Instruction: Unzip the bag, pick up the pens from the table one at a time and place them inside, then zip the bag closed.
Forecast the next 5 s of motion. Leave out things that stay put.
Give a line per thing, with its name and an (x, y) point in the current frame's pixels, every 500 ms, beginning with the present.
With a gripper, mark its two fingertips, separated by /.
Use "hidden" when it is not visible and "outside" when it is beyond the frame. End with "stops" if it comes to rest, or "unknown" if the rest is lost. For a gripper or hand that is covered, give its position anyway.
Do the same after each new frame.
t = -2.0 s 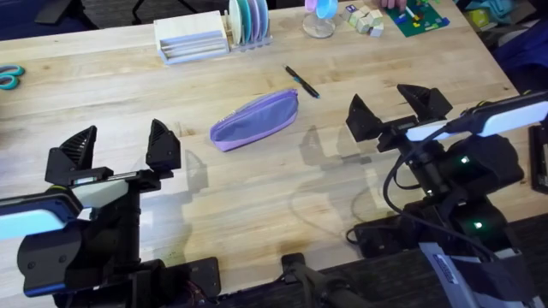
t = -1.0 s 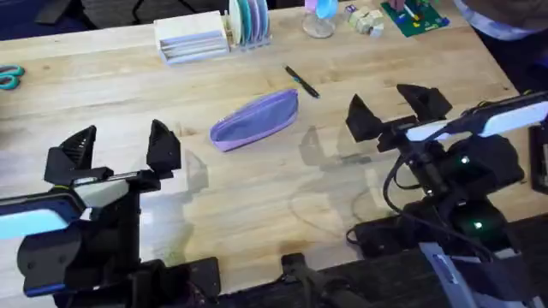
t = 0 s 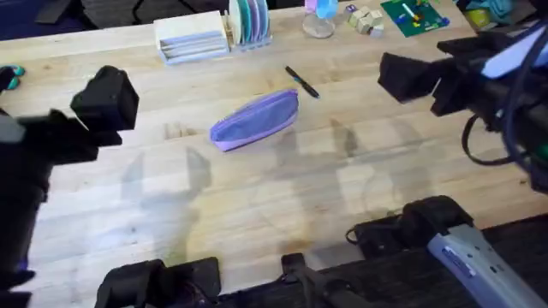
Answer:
robot's left gripper: (9, 65)/(99, 61) (33, 49)/(117, 53) (128, 71)/(179, 105) (171, 92)/(200, 133) (204, 104)/(222, 138) (221, 105)/(236, 137) (225, 115)/(231, 126) (228, 120)/(228, 121) stops
robot's right gripper: (389, 51)/(441, 41) (388, 43)/(440, 35) (388, 43)/(440, 34) (388, 43)/(440, 34) (388, 43)/(440, 34) (388, 43)/(440, 34) (388, 43)/(440, 34) (388, 43)/(440, 34) (377, 45)/(423, 42) (329, 68)/(361, 66) (312, 78)/(340, 81)

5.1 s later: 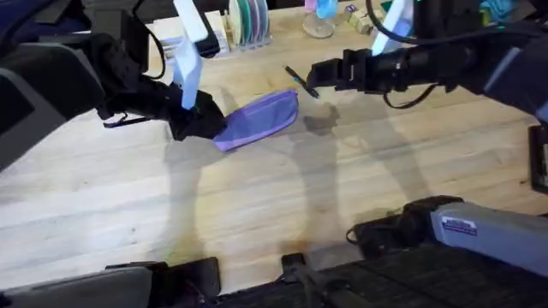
purple zippered pencil pouch: (256, 120) (256, 120) (256, 120) (256, 120) (256, 119) (259, 116) (256, 110) (242, 108) (251, 110) (263, 116) (260, 121)
robot's right gripper: (309, 81)/(336, 85) (290, 81)/(313, 90) (277, 85)/(297, 94) (276, 75)/(291, 86) (285, 80)/(287, 82) (290, 78)/(290, 78) (288, 67)/(288, 67) (233, 73)/(233, 73) (235, 63)/(244, 68) (312, 18)/(326, 36) (339, 44)/(353, 62)

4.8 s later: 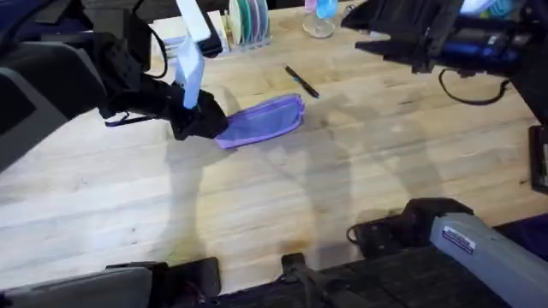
robot's right gripper: (347, 18)/(359, 40) (330, 77)/(352, 84) (314, 114)/(347, 97) (309, 106)/(344, 91) (292, 112)/(325, 101) (285, 112)/(315, 102) (291, 106)/(302, 102) (298, 103)/(298, 103) (302, 87)/(302, 87) (281, 90)/(281, 90) (235, 104)/(235, 104)

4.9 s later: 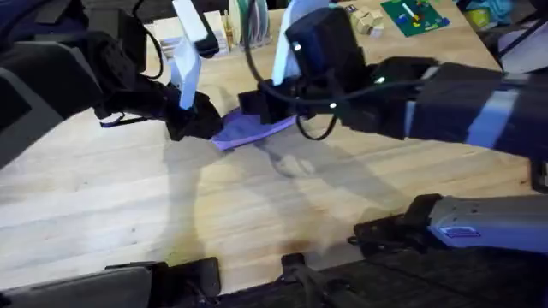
black and blue pen: hidden hidden hidden hidden (302, 82) (302, 82) (302, 82) (307, 81) (318, 61) (332, 39) (325, 59)
robot's left gripper: (226, 122)/(226, 122) (225, 122)/(225, 122) (226, 121)/(226, 121) (219, 106)/(233, 138) (216, 109)/(231, 141) (192, 78)/(213, 119) (186, 70)/(210, 115) stops
robot's right gripper: (242, 101)/(242, 101) (224, 117)/(227, 116) (248, 104)/(284, 89) (288, 73)/(326, 59) (293, 43)/(332, 32) (285, 77)/(317, 65) (295, 87)/(323, 77) (311, 83)/(311, 83) (316, 69)/(317, 69) (337, 41)/(338, 40) (330, 84)/(330, 83)

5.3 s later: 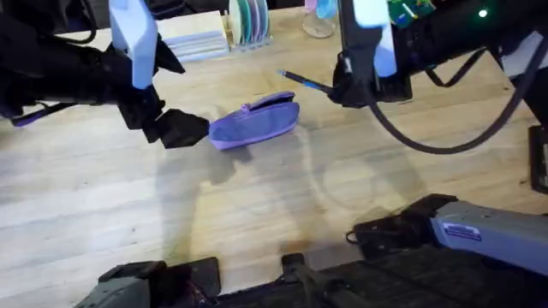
black and blue pen: (312, 85) (295, 99) (279, 104) hidden hidden hidden hidden hidden hidden hidden hidden
robot's left gripper: (186, 69)/(210, 115) (186, 70)/(210, 115) (186, 70)/(210, 115) (186, 70)/(210, 115) (186, 70)/(210, 115) (186, 70)/(210, 115) (186, 70)/(210, 115) (179, 79)/(202, 118) (180, 82)/(198, 122) (188, 94)/(201, 128) (194, 95)/(203, 131)
robot's right gripper: (329, 93)/(329, 93) (316, 98)/(316, 98) (302, 87)/(302, 87) (281, 109)/(281, 109) (268, 110)/(268, 110) (274, 129)/(257, 91) (268, 115)/(264, 68) (253, 106)/(278, 70) (239, 104)/(266, 72) (222, 101)/(253, 77) (213, 106)/(245, 90)

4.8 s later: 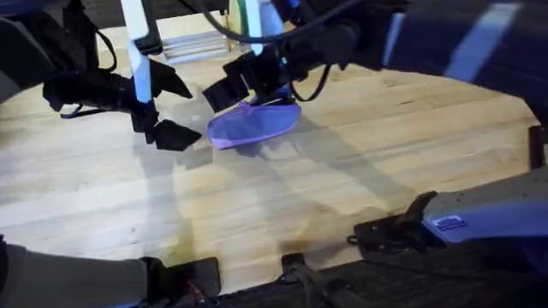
robot's left gripper: (193, 95)/(203, 130) (195, 98)/(204, 134) (196, 100)/(204, 136) (196, 101)/(204, 136) (199, 100)/(207, 136) (217, 96)/(223, 133) (228, 112)/(230, 137) (229, 123)/(229, 123) stops
robot's right gripper: (214, 100)/(248, 82) (216, 112)/(247, 98) (218, 116)/(236, 110) (229, 115)/(229, 115) (234, 92)/(234, 92) (234, 90)/(234, 90) (234, 90)/(234, 90) (249, 84)/(249, 84) (293, 77)/(293, 77) (332, 63)/(332, 63) (335, 76)/(339, 76)

